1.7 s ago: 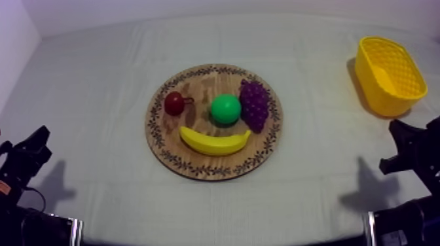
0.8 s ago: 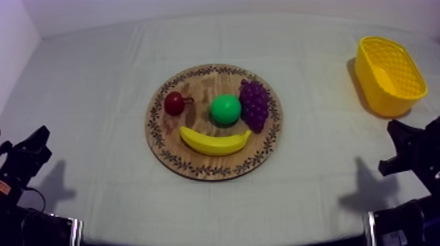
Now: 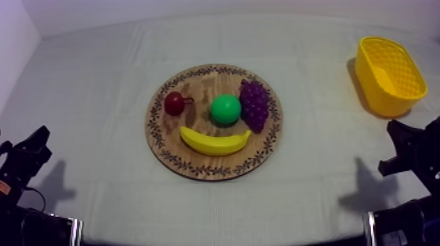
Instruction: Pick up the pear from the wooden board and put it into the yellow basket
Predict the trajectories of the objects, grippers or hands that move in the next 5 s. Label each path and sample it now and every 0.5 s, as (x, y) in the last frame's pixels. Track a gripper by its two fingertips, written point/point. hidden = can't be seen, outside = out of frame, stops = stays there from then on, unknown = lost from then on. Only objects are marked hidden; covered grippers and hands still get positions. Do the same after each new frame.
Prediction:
robot's right gripper: (390, 127)/(390, 127) (389, 129)/(389, 129) (390, 127)/(390, 127) (393, 86)/(393, 86) (351, 18)/(351, 18) (266, 45)/(270, 43) (240, 73)/(267, 58) (230, 89)/(265, 69) (217, 101)/(251, 82) (215, 109)/(248, 92) (214, 116)/(246, 99)

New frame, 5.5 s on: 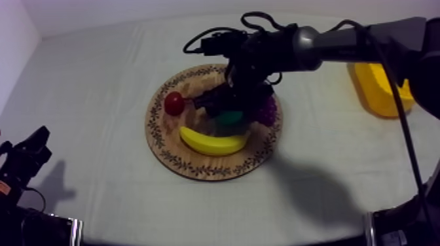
green round toy pear: (228, 111) (234, 89) (256, 46) (345, 8) (391, 32) (400, 54) (398, 65) (400, 74) (396, 82) (391, 83) (385, 84)
purple toy grapes: (261, 103) (257, 103) (250, 104) (247, 104) stops
robot's right gripper: (216, 117)/(244, 102) (215, 110)/(242, 95) (239, 52)/(269, 42) (333, 1)/(363, 4) (385, 36)/(411, 45) (378, 56)/(404, 63) (382, 64)/(407, 72) (386, 66)/(413, 77) (392, 65)/(409, 71) (407, 64)/(408, 64) (403, 83)/(404, 83)

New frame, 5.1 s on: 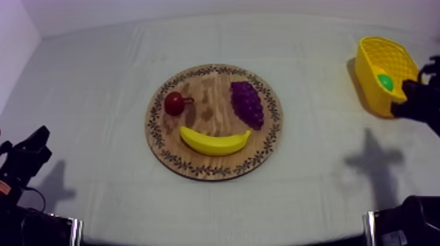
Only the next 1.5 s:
robot's right gripper: (403, 91)/(403, 91) (404, 115)/(405, 115) (405, 127)/(406, 127) (405, 127)/(406, 127)

